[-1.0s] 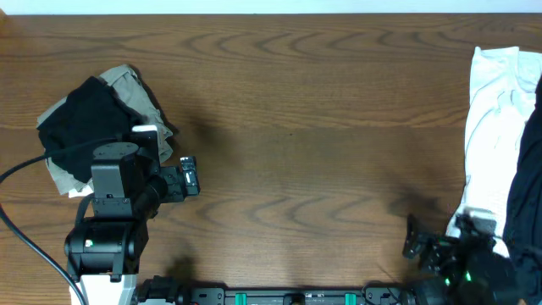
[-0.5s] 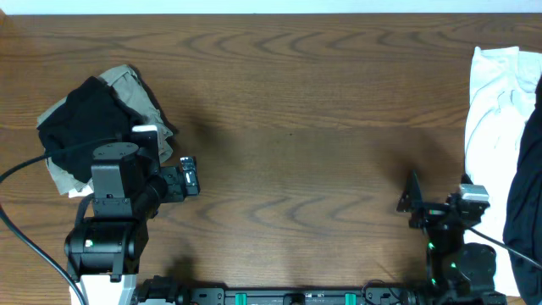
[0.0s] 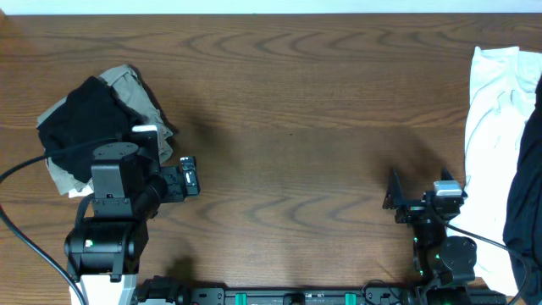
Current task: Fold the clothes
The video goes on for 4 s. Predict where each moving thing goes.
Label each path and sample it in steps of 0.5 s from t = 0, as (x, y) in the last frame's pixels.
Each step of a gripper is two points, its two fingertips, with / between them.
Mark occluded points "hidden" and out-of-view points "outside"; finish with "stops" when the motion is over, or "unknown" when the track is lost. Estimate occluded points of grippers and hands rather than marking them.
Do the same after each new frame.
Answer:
robot's left gripper: (153, 149)/(200, 149) (153, 149)/(200, 149) (153, 149)/(200, 149) (145, 156)/(194, 156) (164, 173)/(208, 177) (156, 165)/(202, 168) stops

